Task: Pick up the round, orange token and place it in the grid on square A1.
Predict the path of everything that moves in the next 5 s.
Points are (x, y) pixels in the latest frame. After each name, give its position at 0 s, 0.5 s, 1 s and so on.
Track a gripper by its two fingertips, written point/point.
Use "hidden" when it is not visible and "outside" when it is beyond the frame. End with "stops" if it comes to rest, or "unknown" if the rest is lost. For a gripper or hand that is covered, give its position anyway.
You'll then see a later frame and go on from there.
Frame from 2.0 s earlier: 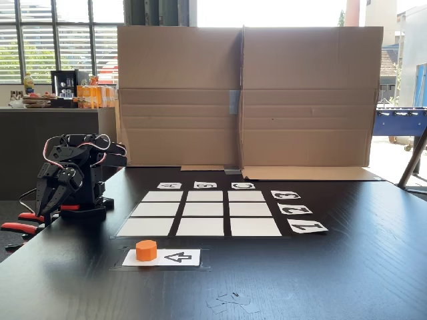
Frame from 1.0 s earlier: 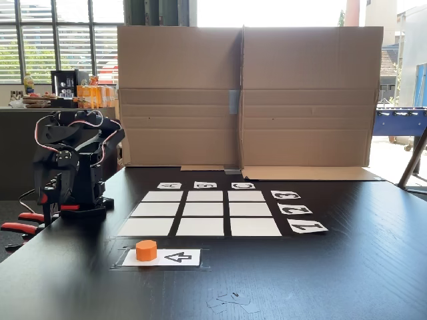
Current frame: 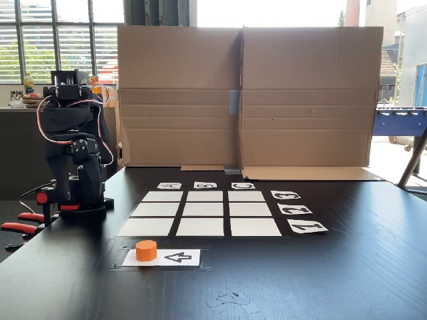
orange token: (146, 251) (146, 251) (146, 251) (146, 251) (148, 250) (148, 250) (147, 249) (141, 244) (115, 195) (111, 176) (115, 186)
black robot gripper: (66, 200)/(96, 199) (93, 220)/(125, 216) (112, 237)/(149, 231) (125, 247)/(162, 238) (136, 251)/(172, 243) (136, 253)/(166, 247) (135, 254)/(160, 250) (129, 248)/(154, 245) (103, 199)/(130, 197) (99, 179)/(124, 177) (104, 190)/(126, 187)

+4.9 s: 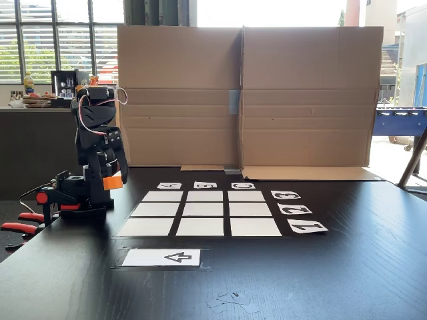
orange token: (113, 183) (123, 201) (133, 211) (137, 214) (141, 218) (144, 221) stops
black robot gripper: (101, 186)/(124, 183) (112, 204)/(133, 201) (124, 215)/(143, 211) (128, 218)/(147, 213) (131, 221)/(151, 216) (135, 224)/(154, 219) (132, 224)/(156, 217) (129, 223)/(159, 215) (126, 223)/(161, 213) (77, 175)/(119, 165) (23, 151)/(47, 149)

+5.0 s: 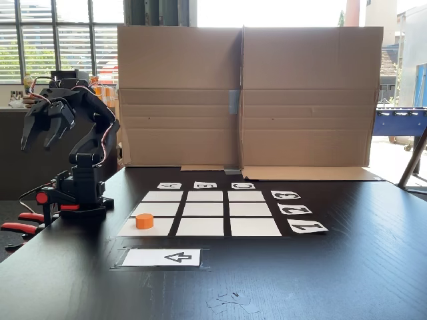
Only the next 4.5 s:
black robot gripper: (23, 151)/(47, 149) (33, 186)/(44, 185) (37, 206)/(44, 206) (39, 216)/(43, 215) stops

